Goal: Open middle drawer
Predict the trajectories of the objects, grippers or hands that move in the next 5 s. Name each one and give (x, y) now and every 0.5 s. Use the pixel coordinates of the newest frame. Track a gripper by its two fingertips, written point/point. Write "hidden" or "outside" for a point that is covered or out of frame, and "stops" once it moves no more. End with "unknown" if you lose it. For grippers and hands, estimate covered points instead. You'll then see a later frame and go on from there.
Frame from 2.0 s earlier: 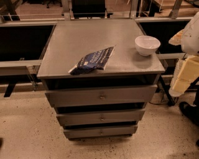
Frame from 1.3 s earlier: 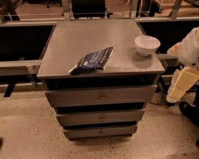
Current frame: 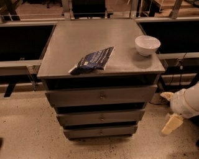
robot gripper: (160, 95)/(162, 134) (152, 100)/(158, 141) (148, 101)/(155, 141) (143, 103)/(151, 143) (137, 107)/(148, 146) (132, 111)/(146, 149) (128, 116)/(144, 151) (126, 114)/(140, 148) (124, 112)/(136, 145) (123, 109)/(133, 141) (122, 107)/(129, 138)

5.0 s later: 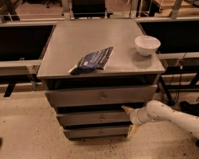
robot gripper: (122, 107)/(129, 138) (120, 106)/(128, 136) (120, 106)/(127, 135) (120, 108)/(124, 129) (120, 110)/(122, 123) (120, 111)/(122, 124) (121, 112)/(124, 130) (121, 107)/(127, 134) (121, 105)/(128, 135) (121, 108)/(127, 135) (122, 112)/(125, 130)

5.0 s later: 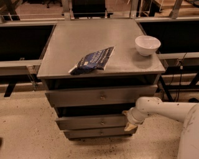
robot gripper: (122, 112)/(125, 130) (123, 115)/(125, 130) (123, 116)/(127, 134) (124, 115)/(130, 138) (124, 110)/(132, 139) (122, 113)/(128, 138) (121, 116)/(124, 137) (120, 116)/(123, 134) (120, 116)/(123, 134) (120, 116)/(123, 133) (120, 116)/(125, 137)

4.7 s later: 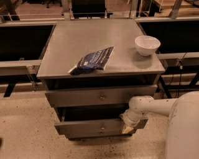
robot gripper: (120, 116)/(123, 133) (120, 116)/(127, 139) (119, 114)/(128, 141) (119, 114)/(127, 141) (119, 116)/(123, 136) (119, 116)/(121, 130) (119, 116)/(121, 127) (119, 116)/(121, 127) (119, 116)/(122, 131) (118, 116)/(124, 136) (117, 116)/(128, 143)

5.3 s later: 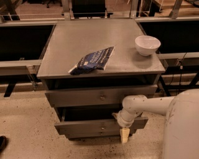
gray wooden drawer: (101, 120) (101, 120) (101, 120) (101, 120) (101, 120) (101, 120) (101, 120) (101, 120) (101, 121) (102, 123) (102, 125)
robot gripper: (112, 114)/(124, 143) (109, 115)/(120, 142) (109, 117)/(115, 137) (109, 117)/(114, 134) (109, 117)/(113, 134) (109, 118)/(112, 130) (109, 118)/(112, 130) (109, 118)/(112, 129) (109, 120)/(112, 130) (110, 125)/(114, 134) (110, 121)/(118, 141)

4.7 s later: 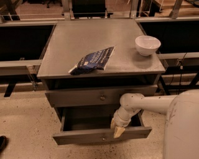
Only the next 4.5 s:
gray wooden drawer: (102, 125) (102, 126) (102, 126) (102, 126) (102, 126) (102, 126) (102, 129) stops
robot gripper: (111, 128)/(115, 138) (109, 118)/(120, 142) (109, 114)/(122, 143) (110, 120)/(123, 152) (111, 125)/(120, 151) (112, 129)/(117, 147) (112, 133)/(115, 144) (112, 134)/(115, 144) (112, 134)/(116, 147) (112, 135)/(116, 150)

